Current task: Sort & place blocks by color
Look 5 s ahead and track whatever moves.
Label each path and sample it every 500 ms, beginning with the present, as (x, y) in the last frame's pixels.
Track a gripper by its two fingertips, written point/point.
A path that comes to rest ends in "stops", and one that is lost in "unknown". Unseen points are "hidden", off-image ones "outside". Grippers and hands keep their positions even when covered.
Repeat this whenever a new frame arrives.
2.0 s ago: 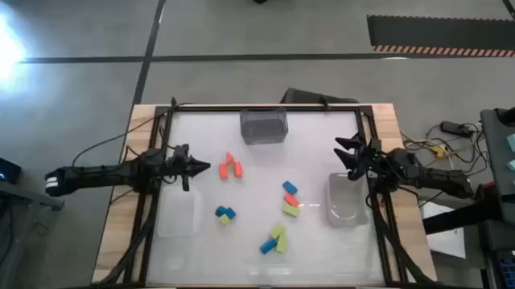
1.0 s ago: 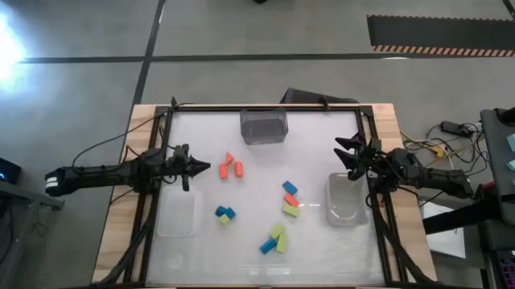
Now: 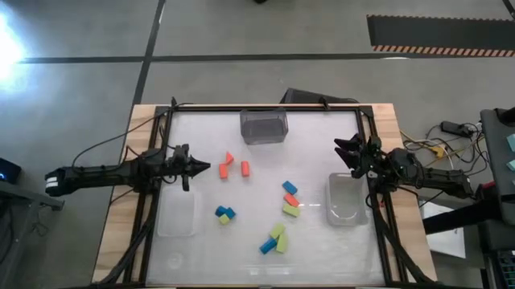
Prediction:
robot's left gripper: (211, 168)/(211, 168) (205, 153)/(205, 153) (194, 144)/(194, 144) (204, 135)/(204, 135) (213, 152)/(213, 152) (225, 157)/(225, 157) (225, 155)/(227, 155) (221, 156)/(230, 158) (223, 157)/(233, 158) stops
robot's right gripper: (332, 149)/(332, 141) (337, 143)/(336, 137) stops

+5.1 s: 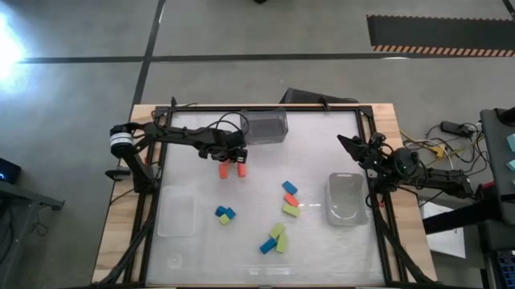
red triangular block: (227, 161) (224, 156) (234, 131) hidden hidden hidden (262, 120) (264, 122) hidden hidden hidden
robot's left gripper: (227, 157)/(232, 158) (224, 151)/(229, 152) (233, 132)/(237, 134) (229, 143)/(231, 148) (241, 139)/(241, 144) (254, 130)/(254, 135) (260, 119)/(260, 124) (261, 121)/(261, 125) stops
robot's right gripper: (337, 141)/(335, 137) (337, 141)/(335, 137) (338, 140)/(334, 138) (338, 139)/(336, 137) (353, 130)/(350, 127) stops

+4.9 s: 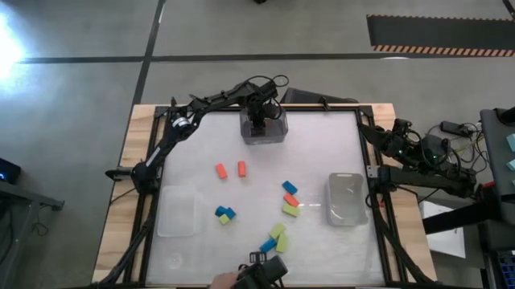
robot's left gripper: (260, 124)/(261, 129) (260, 123)/(261, 129) (260, 123)/(261, 129) (260, 122)/(261, 130) (261, 113)/(262, 123) (265, 102)/(267, 112) (262, 119)/(263, 130) (244, 136)/(246, 143) (237, 137)/(241, 143) (237, 131)/(241, 137) (237, 125)/(241, 132)
robot's right gripper: (353, 126)/(350, 124) (352, 127)/(350, 124) (352, 127)/(350, 124) (352, 127)/(350, 124) (352, 127)/(350, 124) (341, 130)/(341, 127) (323, 130)/(327, 127) (312, 139)/(318, 136) (300, 159)/(309, 155) (290, 172)/(298, 165) (290, 191)/(297, 183)

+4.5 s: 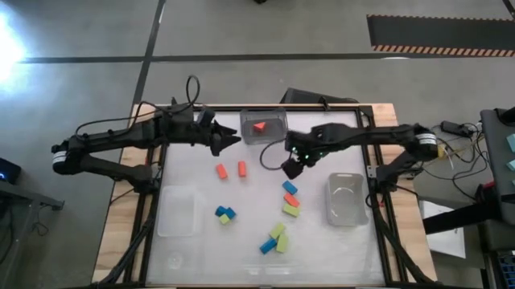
blue rectangular block: (290, 188) hidden hidden hidden hidden (280, 174) (266, 153) (261, 149) (260, 144) (260, 145) (244, 157)
robot's left gripper: (237, 132)/(241, 138) (237, 126)/(241, 132) (237, 125)/(241, 132) (237, 125)/(241, 132) (237, 125)/(241, 132) (238, 129)/(241, 136) (244, 132)/(242, 142) (253, 132)/(251, 141) (263, 137)/(260, 145) (264, 138)/(263, 141) (257, 146)/(258, 148)
robot's right gripper: (290, 170)/(299, 164) (290, 191)/(297, 183) (288, 194)/(295, 186) (289, 192)/(294, 185) (289, 191)/(292, 187) (281, 179)/(284, 175) (269, 156)/(270, 152) (265, 149)/(264, 146) (264, 145)/(264, 142) (264, 147)/(263, 143) (265, 151)/(265, 145)

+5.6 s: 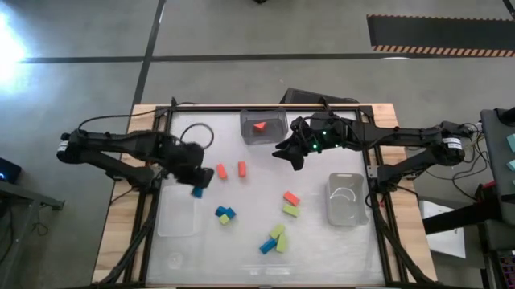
blue rectangular block: (198, 190) (180, 200) (176, 211) (178, 213) stops
robot's left gripper: (199, 186)/(204, 187) (180, 196)/(186, 197) (175, 208)/(181, 209) (177, 210)/(183, 211) (176, 209)/(183, 210) (175, 209)/(184, 211) (183, 211)/(193, 213) (212, 195)/(216, 200) (230, 168)/(231, 175) (230, 162)/(231, 171) (226, 158)/(226, 167)
robot's right gripper: (273, 152)/(275, 145) (273, 151)/(275, 144) (274, 152)/(277, 145) (274, 152)/(277, 145) (274, 152)/(277, 145) (274, 152)/(277, 145) (275, 159)/(278, 154) (293, 192)/(297, 186) (295, 208)/(300, 201) (290, 209)/(294, 200) (287, 216)/(291, 207)

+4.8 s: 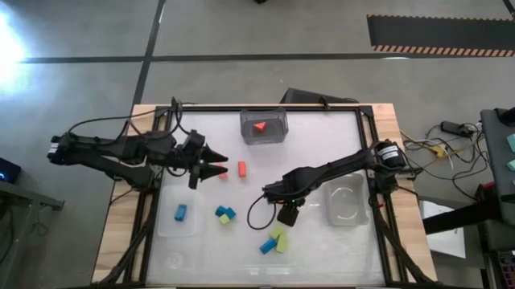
green rectangular block: hidden hidden hidden hidden hidden (319, 194) (339, 192) (349, 192) (346, 195) (343, 197) (341, 198)
robot's left gripper: (228, 160)/(228, 169) (225, 156)/(225, 165) (226, 156)/(225, 165) (226, 152)/(227, 161) (228, 141)/(230, 149) (228, 137)/(230, 145) (228, 134)/(231, 142) (227, 129)/(230, 136) (227, 126)/(230, 132) (226, 124)/(231, 131) (229, 133)/(235, 138)
robot's right gripper: (289, 213)/(293, 203) (288, 217)/(292, 207) (289, 215)/(292, 210) (290, 213)/(293, 208) (291, 201)/(297, 198) (314, 195)/(320, 193) (340, 190)/(347, 189) (340, 195)/(346, 194) (338, 197)/(344, 197) (337, 198)/(345, 198) (337, 201)/(344, 201)

